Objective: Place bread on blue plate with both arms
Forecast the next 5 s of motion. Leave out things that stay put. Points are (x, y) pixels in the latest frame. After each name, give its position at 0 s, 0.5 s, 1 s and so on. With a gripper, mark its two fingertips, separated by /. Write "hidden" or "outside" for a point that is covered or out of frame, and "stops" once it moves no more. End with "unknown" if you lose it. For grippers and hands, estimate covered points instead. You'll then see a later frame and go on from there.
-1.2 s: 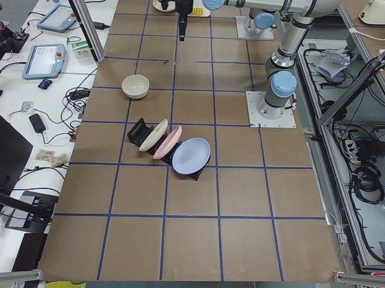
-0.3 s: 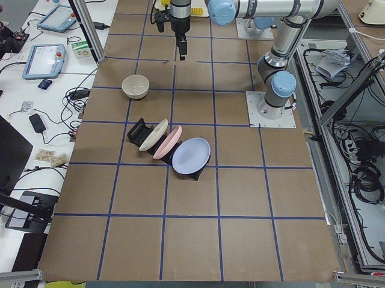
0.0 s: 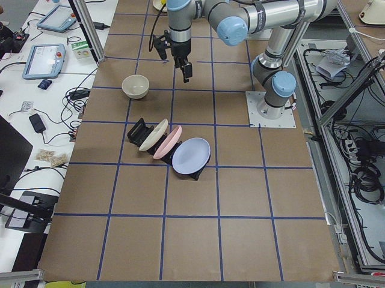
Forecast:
blue plate: (191, 155) (191, 155) (191, 155) (191, 155) (190, 155) (189, 155) (188, 156) (186, 158) (187, 155) (188, 146) (187, 111)
right gripper: (186, 82)/(189, 76) (190, 109)/(194, 103) (194, 136)/(199, 130) (198, 163)/(204, 157) (196, 162)/(201, 157) (195, 160)/(199, 157) (193, 159)/(196, 157) (192, 159)/(195, 156) (194, 155)/(197, 153) (196, 147)/(198, 144) (196, 116)/(198, 114)

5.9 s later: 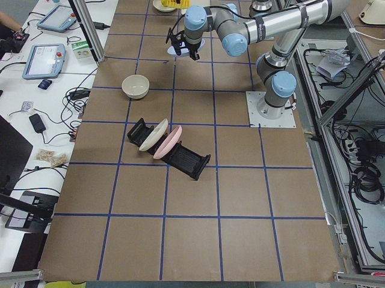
blue plate: (186, 47) (184, 50) (183, 53) (181, 56) stops
yellow ridged bread: (175, 2) (176, 8) (176, 13) (177, 18) (177, 32) (179, 41) (181, 49) (182, 56) stops
right gripper: (195, 59)/(197, 58) (191, 62)/(193, 60) (187, 64)/(188, 62) (183, 66)/(184, 64) (177, 67)/(179, 63) (177, 60)/(179, 57) (179, 53)/(179, 50) (180, 47)/(180, 43) (176, 44)/(177, 40) stops
left gripper: outside outside outside (176, 19)/(176, 16) (176, 32)/(176, 29) (177, 40)/(177, 37) (179, 48)/(179, 45) (180, 53)/(180, 50) (177, 40)/(177, 36) outside outside

